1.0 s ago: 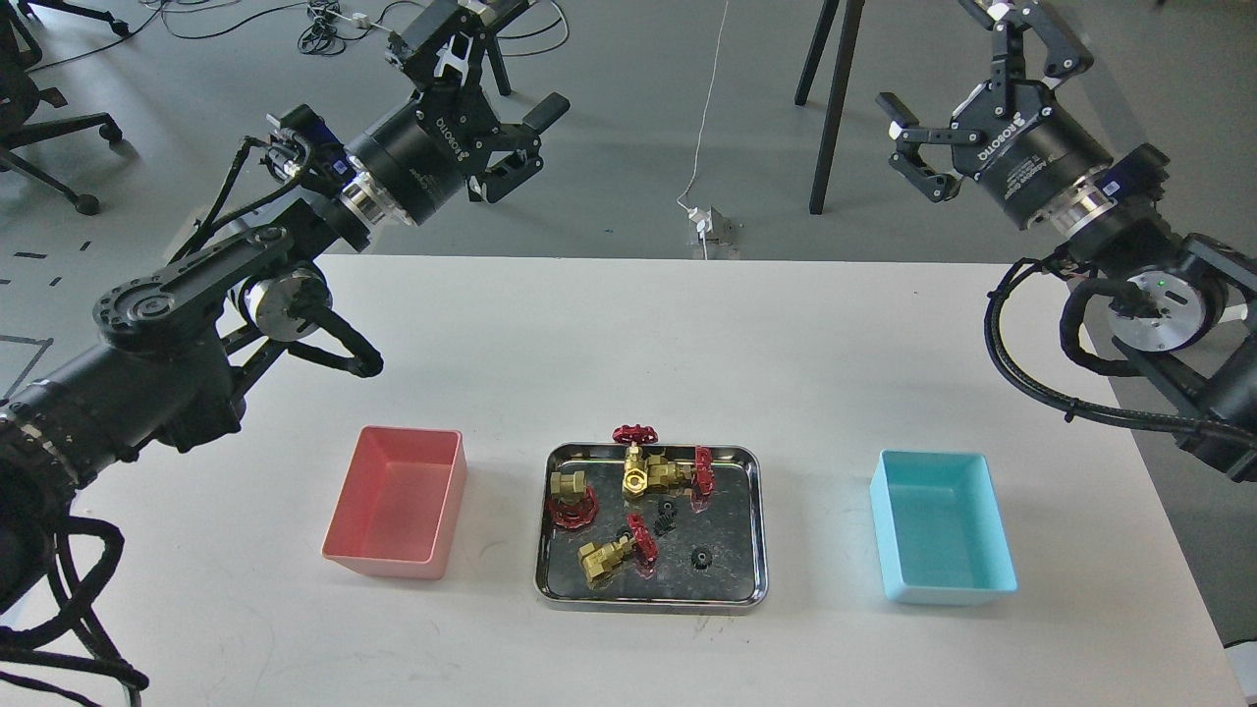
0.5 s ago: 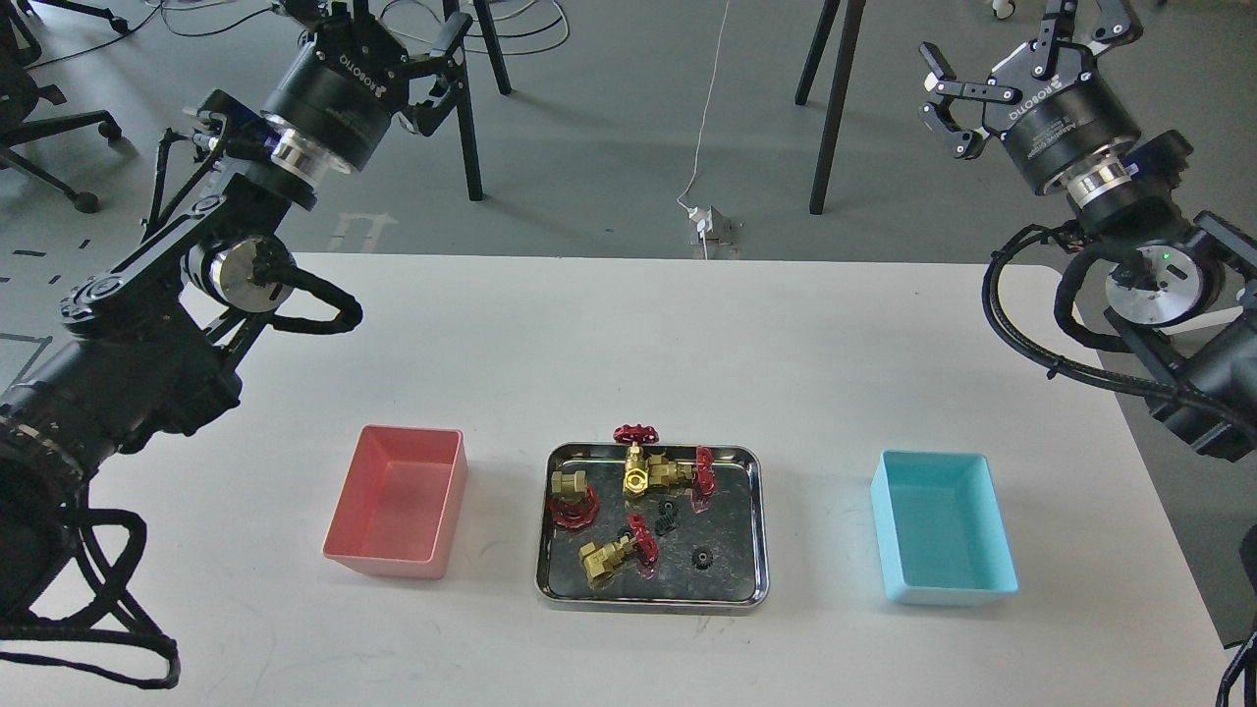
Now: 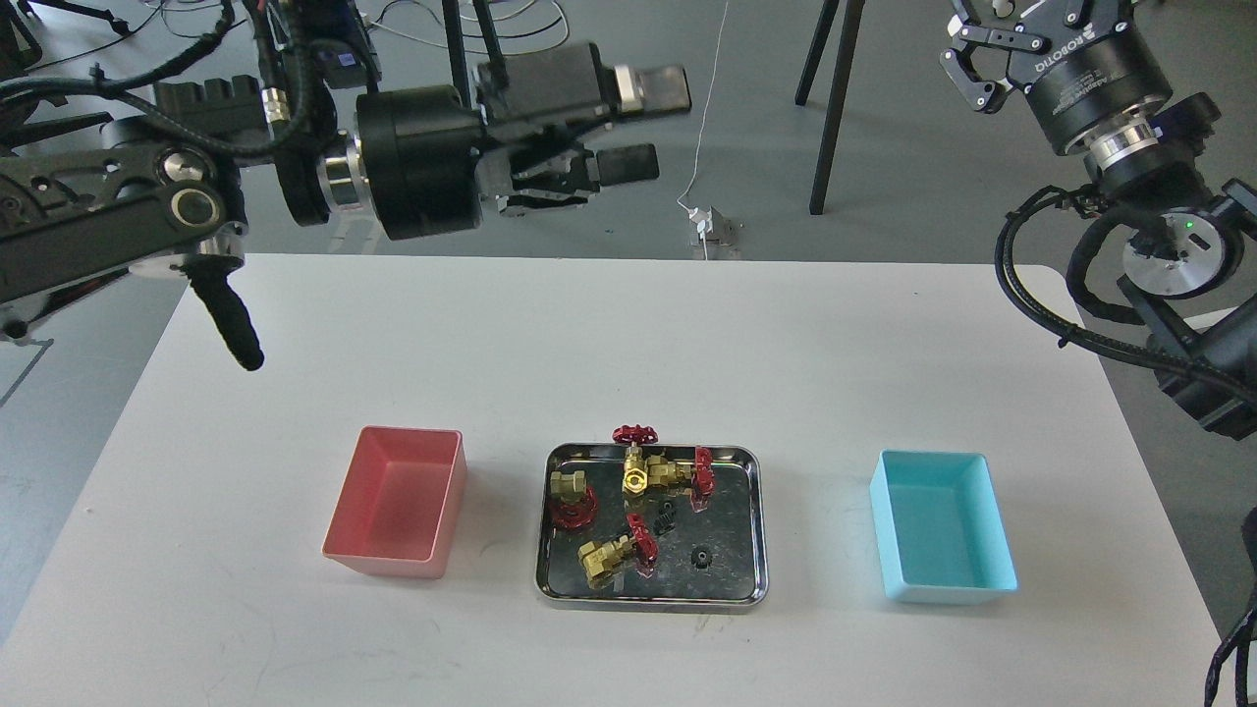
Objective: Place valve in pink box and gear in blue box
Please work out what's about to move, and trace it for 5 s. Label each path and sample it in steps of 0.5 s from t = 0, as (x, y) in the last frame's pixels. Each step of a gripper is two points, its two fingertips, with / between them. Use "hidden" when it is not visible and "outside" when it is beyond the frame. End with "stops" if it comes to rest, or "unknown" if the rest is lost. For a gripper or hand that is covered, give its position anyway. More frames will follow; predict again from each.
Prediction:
brass valve with red handwheel: (572, 499) (572, 499) (572, 499) (570, 494) (550, 456) (463, 388) (371, 465) (381, 484) (405, 499) (412, 507) (412, 507)
robot's left gripper: (673, 121)/(645, 180) (573, 471)/(542, 407) (549, 511)/(524, 459) (555, 502)/(546, 481) (541, 474)/(538, 468) (417, 386)/(413, 382) (349, 480)/(344, 475) (361, 500)/(333, 473) (429, 339)/(386, 333) outside/(474, 44) outside/(492, 90)
robot's right gripper: outside outside outside outside/(970, 30) outside/(971, 45) outside outside outside outside/(871, 27) (646, 470)/(704, 430) (691, 571)/(720, 518)

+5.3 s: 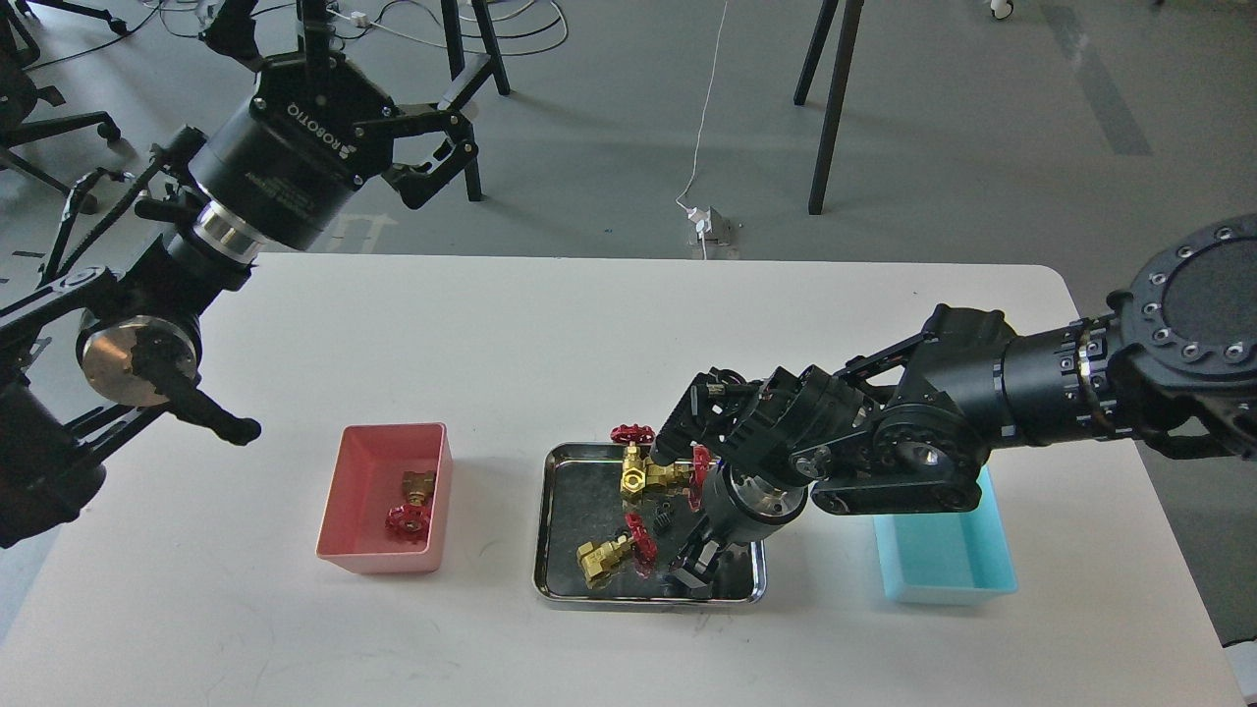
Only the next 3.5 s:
robot's left gripper: outside/(497, 94) outside/(504, 109) (415, 16)/(507, 123) (423, 20)/(515, 125) (428, 20)/(520, 126) (442, 24)/(534, 129) (490, 36)/(578, 139) (405, 4)/(488, 101)
robot's right gripper: (678, 563)/(701, 523) (689, 568)/(711, 532) (691, 565)/(709, 538) (691, 565)/(705, 545) (693, 567)/(698, 559) (821, 439)/(829, 433) (935, 526)/(1005, 494) (842, 224)/(901, 259)

